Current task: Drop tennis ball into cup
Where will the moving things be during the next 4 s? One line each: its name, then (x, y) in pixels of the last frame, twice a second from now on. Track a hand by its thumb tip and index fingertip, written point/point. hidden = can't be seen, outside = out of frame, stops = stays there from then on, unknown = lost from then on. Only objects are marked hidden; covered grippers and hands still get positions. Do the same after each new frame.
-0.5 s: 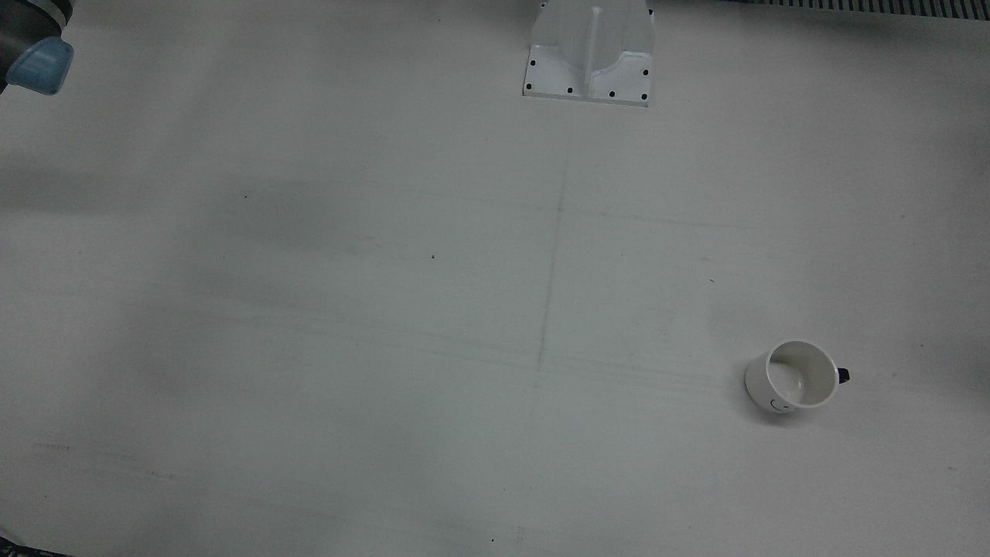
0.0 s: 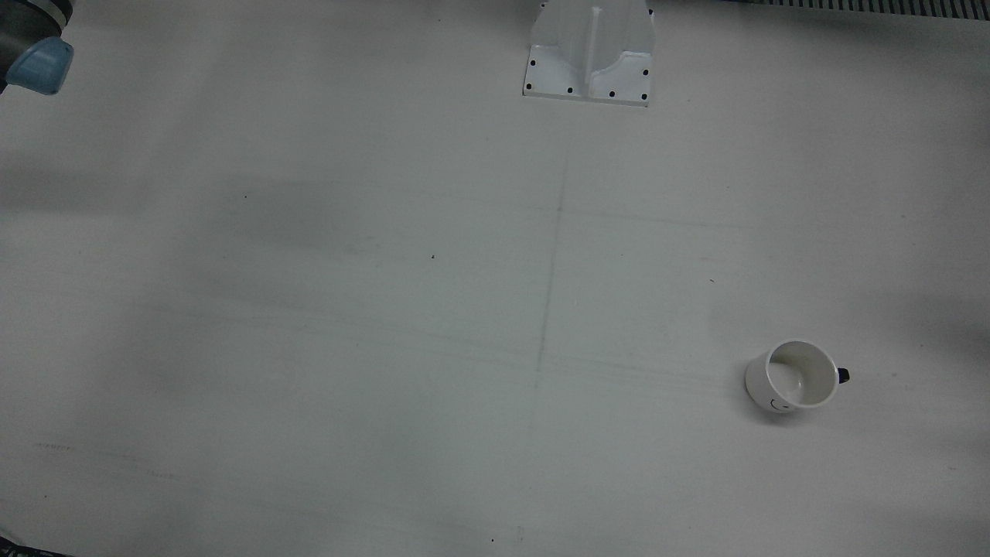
yellow-green tennis ball: hidden hidden hidden (835, 366) (829, 367) (824, 369) (821, 372) (807, 377) (793, 382)
five-fingered robot hand: outside outside outside (817, 335)/(793, 353) (811, 338)/(775, 366) (806, 341)/(764, 375) (804, 344)/(763, 376) outside outside

